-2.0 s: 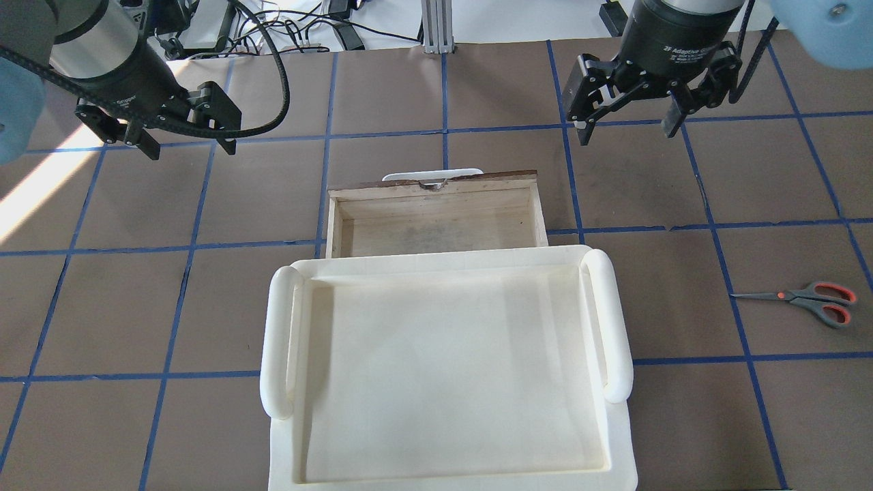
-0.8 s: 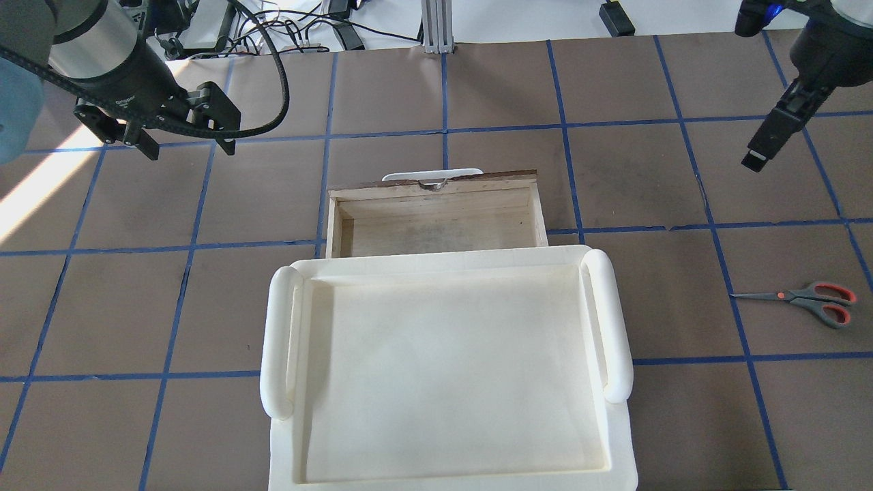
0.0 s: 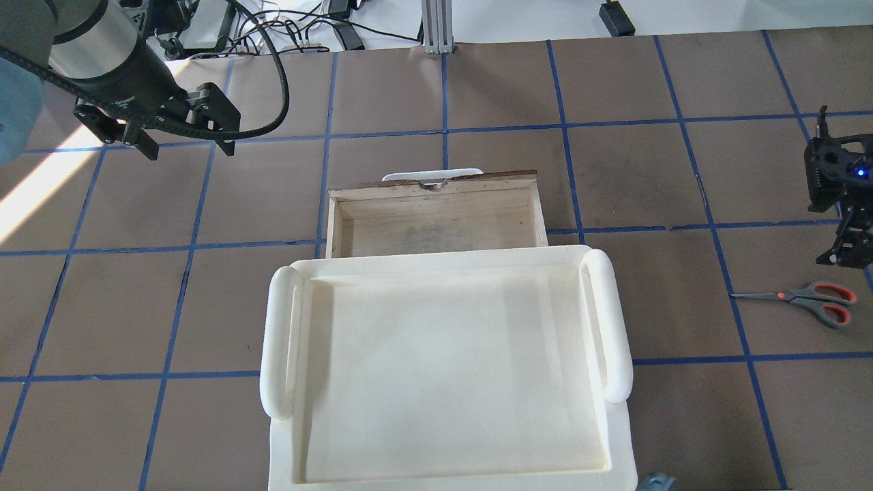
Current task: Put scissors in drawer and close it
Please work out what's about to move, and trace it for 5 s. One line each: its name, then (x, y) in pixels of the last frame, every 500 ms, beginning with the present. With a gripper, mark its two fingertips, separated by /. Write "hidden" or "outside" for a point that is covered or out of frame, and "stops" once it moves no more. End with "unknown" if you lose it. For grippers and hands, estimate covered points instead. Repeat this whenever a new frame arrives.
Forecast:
scissors with orange and grey handles: (805, 300) (805, 300) (805, 300) (805, 300) (805, 300) (807, 297) (827, 267) (846, 237) (788, 205) (694, 170) (599, 136)
robot's right gripper: (834, 257)/(828, 208) (824, 284)/(815, 236) (817, 299)/(808, 252) (809, 309)/(798, 264) (813, 307)/(806, 275) (813, 308)/(806, 278) (812, 300)/(808, 284) (846, 259)/(842, 242) (871, 162)/(865, 144) (767, 115)/(765, 96) (595, 139)/(598, 119)

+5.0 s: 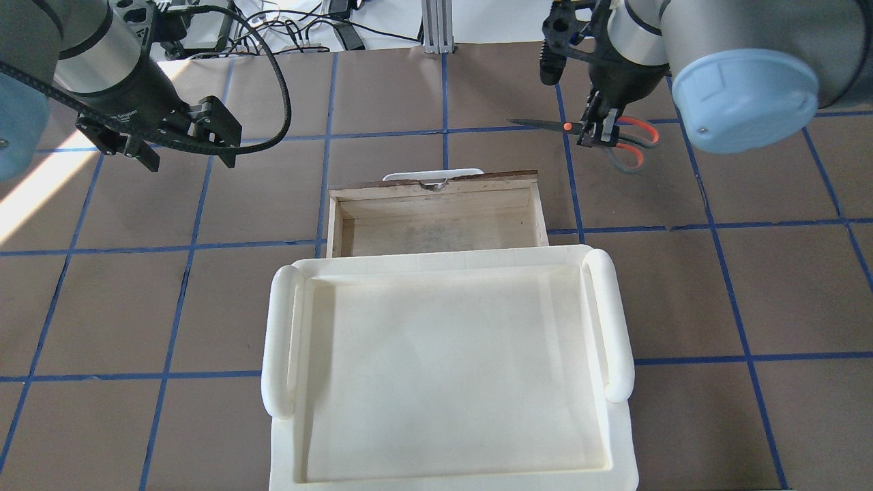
scissors with orange and grey handles: (596, 135) (526, 171) (457, 208) (443, 221) (440, 230) (435, 239) (433, 244) stops
robot's right gripper: (590, 140)/(593, 121) (474, 198)/(479, 179) (444, 222)/(447, 204) (442, 230)/(444, 212) (441, 237)/(443, 220) (433, 248)/(434, 231) (433, 250)/(434, 233) (436, 254)/(437, 238) (436, 255)/(438, 239) (435, 260)/(438, 235) (425, 252)/(432, 201)

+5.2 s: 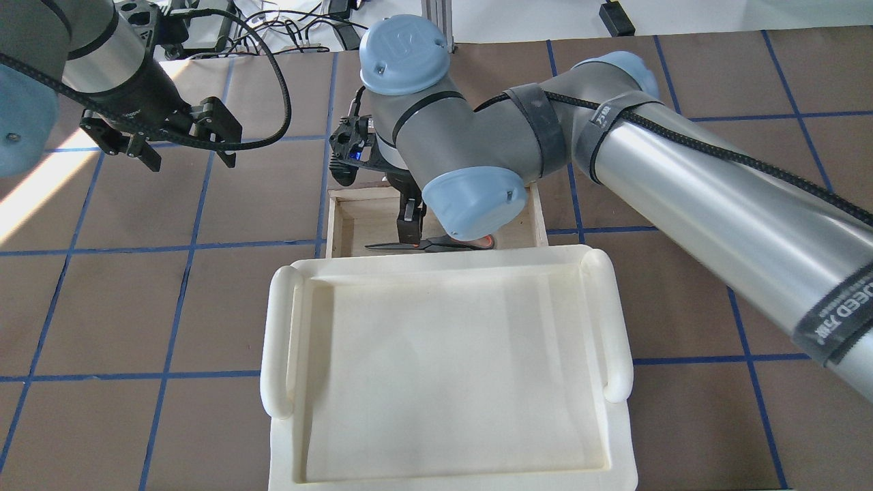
wooden drawer with white handle: (436, 224) (436, 224) (436, 224) (436, 224) (436, 224) (436, 224) (436, 224) (436, 224) (436, 225) (436, 233) (435, 242)
robot's left gripper: (165, 168)/(233, 162) (168, 157)/(234, 151) (178, 155)/(242, 148) (219, 128)/(278, 119) (297, 129)/(352, 116) (357, 154)/(406, 138) (381, 177)/(429, 163) (385, 187)/(432, 173) (382, 186)/(431, 172) (377, 192)/(428, 177) (373, 199)/(425, 185)
robot's right gripper: (420, 238)/(428, 186) (480, 198)/(496, 145) (560, 171)/(599, 123) (587, 151)/(648, 119) (595, 134)/(668, 119) (599, 112)/(675, 99) (595, 117)/(670, 105) (593, 123)/(668, 111) stops

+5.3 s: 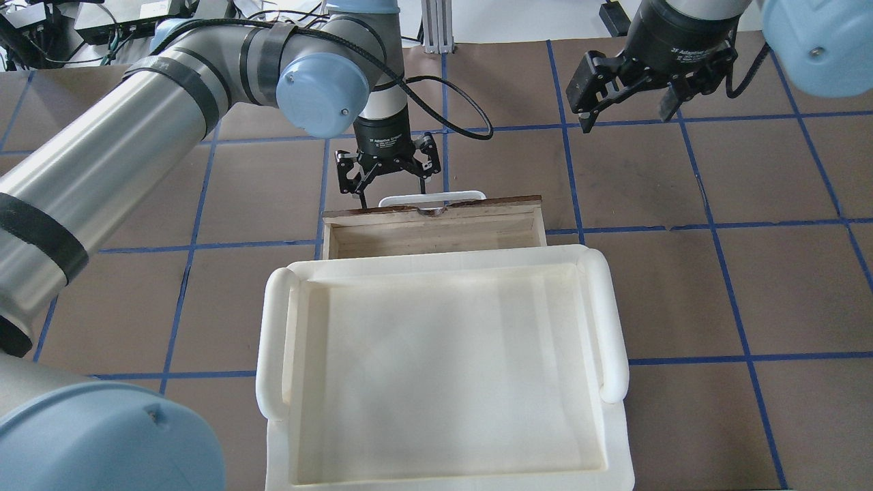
wooden drawer with white handle: (435, 247) (435, 259) (436, 266) (437, 270) (438, 279) (439, 292) hidden hidden hidden hidden hidden
robot's left gripper: (370, 205)/(423, 192) (369, 218)/(423, 206) (372, 224)/(426, 211) (377, 224)/(429, 211) (378, 236)/(432, 224) (378, 251)/(433, 241) (379, 265)/(435, 256) (376, 273)/(433, 265) (376, 274)/(433, 266) (380, 270)/(436, 262) (383, 223)/(439, 211)

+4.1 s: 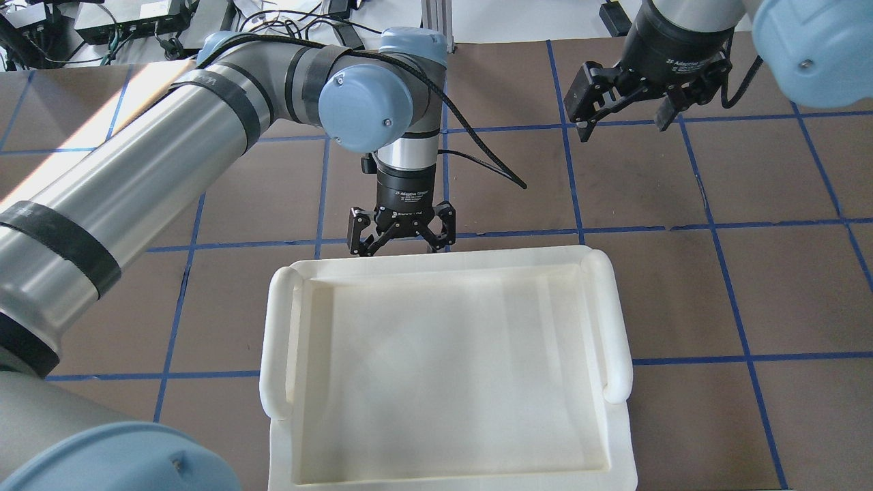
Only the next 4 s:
robot's left gripper: (376, 274)/(433, 266) (381, 267)/(437, 258) (380, 214)/(436, 203) (316, 148)/(374, 139) (225, 108)/(290, 99) (175, 117)/(244, 106) (163, 147)/(233, 134) (156, 167)/(227, 154) (156, 176)/(228, 163)

